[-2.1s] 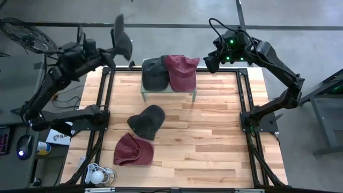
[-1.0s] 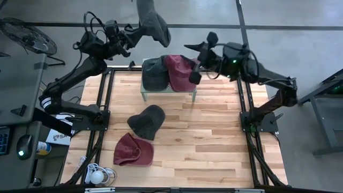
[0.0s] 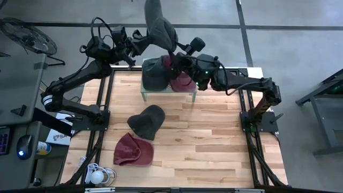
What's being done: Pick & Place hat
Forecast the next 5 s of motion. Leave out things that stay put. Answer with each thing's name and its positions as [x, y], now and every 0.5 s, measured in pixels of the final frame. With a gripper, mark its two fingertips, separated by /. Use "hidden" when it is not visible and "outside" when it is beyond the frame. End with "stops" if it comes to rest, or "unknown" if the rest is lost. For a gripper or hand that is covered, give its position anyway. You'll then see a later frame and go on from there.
dark grey baseball cap: [161, 29] [162, 29] [167, 39] [181, 60] [192, 84] [190, 85] [185, 86] stops
robot's left gripper: [154, 36]/[154, 36] [155, 39]/[154, 39] [157, 43]/[156, 44] [159, 57]/[155, 62] [163, 62]/[159, 67] [173, 65]/[168, 74] [177, 67]/[176, 79] [184, 70]/[185, 81] [184, 73]/[185, 79] [185, 79]/[185, 79] [185, 76]/[185, 77]
robot's right gripper: [169, 48]/[175, 41] [175, 45]/[180, 40] [182, 42]/[183, 41] [198, 43]/[199, 43] [197, 66]/[197, 65] [189, 68]/[189, 67] [187, 68]/[187, 67] [184, 70]/[184, 69] [183, 73]/[183, 72] [184, 76]/[184, 74] [184, 72]/[185, 66]

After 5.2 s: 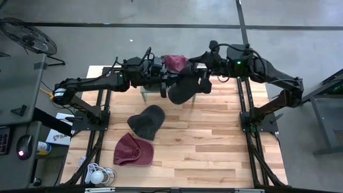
dark grey baseball cap: [184, 84] [185, 82] [176, 73] [158, 62] [155, 65] [155, 69] [155, 70] stops
robot's left gripper: [184, 75]/[184, 75] [184, 73]/[184, 74] [181, 66]/[181, 66] [150, 55]/[150, 55] [151, 58]/[151, 58] [151, 61]/[151, 61] [154, 65]/[154, 65] [156, 67]/[157, 67] [153, 65]/[157, 65] [149, 62]/[154, 62] [145, 62]/[150, 63]
robot's right gripper: [187, 68]/[189, 61] [197, 60]/[201, 51] [213, 52]/[219, 41] [221, 48]/[229, 40] [217, 49]/[225, 41] [216, 51]/[224, 44] [216, 52]/[224, 44] [216, 53]/[223, 45] [214, 58]/[221, 50] [204, 72]/[211, 66] [209, 80]/[215, 73]

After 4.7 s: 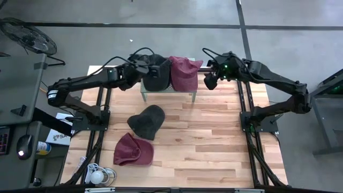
robot's left gripper: [148, 62]/[153, 62] [144, 66]/[149, 67] [148, 79]/[152, 82] [147, 96]/[151, 100] [137, 125]/[139, 130] [126, 145]/[126, 151] [124, 156]/[123, 164] [123, 155]/[122, 167] [119, 157]/[118, 169] [120, 154]/[119, 165] [121, 160]/[121, 161]
robot's right gripper: [204, 75]/[211, 69] [211, 83]/[217, 76] [208, 90]/[213, 82] [205, 101]/[211, 93] [204, 113]/[210, 106] [202, 127]/[208, 119] [199, 132]/[204, 124] [199, 135]/[204, 127] stops

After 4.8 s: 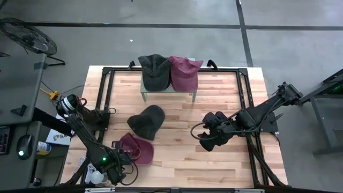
maroon baseball cap: [133, 151] [136, 159] [155, 162] [163, 130] [181, 99] [186, 95] [190, 93] [191, 92] [194, 96] [201, 102] [212, 108]
robot's left gripper: [122, 156]/[121, 163] [123, 166]/[123, 166] [143, 162]/[143, 162] [169, 128]/[169, 128] [184, 98]/[184, 98] [190, 90]/[190, 90] [191, 88]/[191, 88] [191, 88]/[191, 88] [191, 88]/[192, 89] [196, 98]/[199, 107] [196, 103]/[198, 114]
robot's right gripper: [199, 136]/[203, 128] [198, 137]/[202, 129] [198, 146]/[200, 136] [205, 132]/[206, 121] [203, 115]/[207, 104] [199, 109]/[204, 98] [199, 105]/[204, 97] [207, 99]/[210, 95] [211, 96]/[212, 94] [212, 95]/[213, 93] [214, 103]/[214, 101]

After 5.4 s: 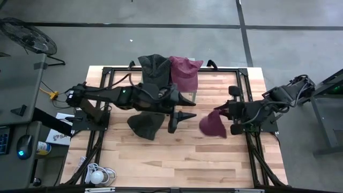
maroon baseball cap: [214, 123] [209, 122] [208, 127] [212, 128] [211, 124] [210, 124] [210, 124] [209, 124] [209, 120] [209, 97] [210, 82]
robot's left gripper: [196, 105]/[196, 114] [196, 107]/[197, 115] [203, 109]/[204, 117] [206, 110]/[207, 121] [209, 112]/[210, 124] [209, 116]/[210, 119] [209, 118]/[209, 119] [208, 118]/[208, 118] [208, 117]/[208, 117] [206, 90]/[206, 90] [205, 77]/[205, 77]
robot's right gripper: [214, 112]/[214, 110] [213, 114]/[213, 112] [210, 115]/[210, 113] [209, 116]/[209, 114] [209, 116]/[208, 114] [209, 116]/[209, 114] [208, 112]/[208, 109] [210, 110]/[210, 105] [222, 103]/[221, 98] [231, 87]/[232, 83] [229, 90]/[231, 87]

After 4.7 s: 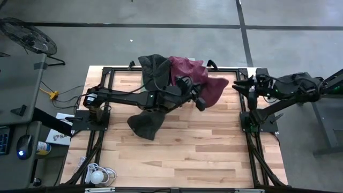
maroon baseball cap: [209, 87] [211, 82] [212, 82] [213, 82] [210, 82] [205, 79] [199, 75] [194, 72] [190, 70] [186, 68] [186, 68]
robot's left gripper: [205, 82]/[205, 82] [206, 76]/[206, 77] [207, 77]/[207, 77] [206, 76]/[206, 76] [204, 76]/[204, 77] [199, 73]/[199, 73] [197, 73]/[198, 73] [193, 71]/[193, 71] [190, 69]/[190, 70] [189, 68]/[189, 69] [187, 68]/[187, 68]
robot's right gripper: [231, 87]/[232, 84] [227, 90]/[229, 86] [222, 93]/[225, 85] [219, 94]/[221, 89] [224, 92]/[224, 91] [227, 89]/[228, 83] [209, 90]/[211, 83] [206, 75]/[209, 71] [199, 72]/[204, 69] [195, 75]/[200, 74] [199, 74]/[203, 73]

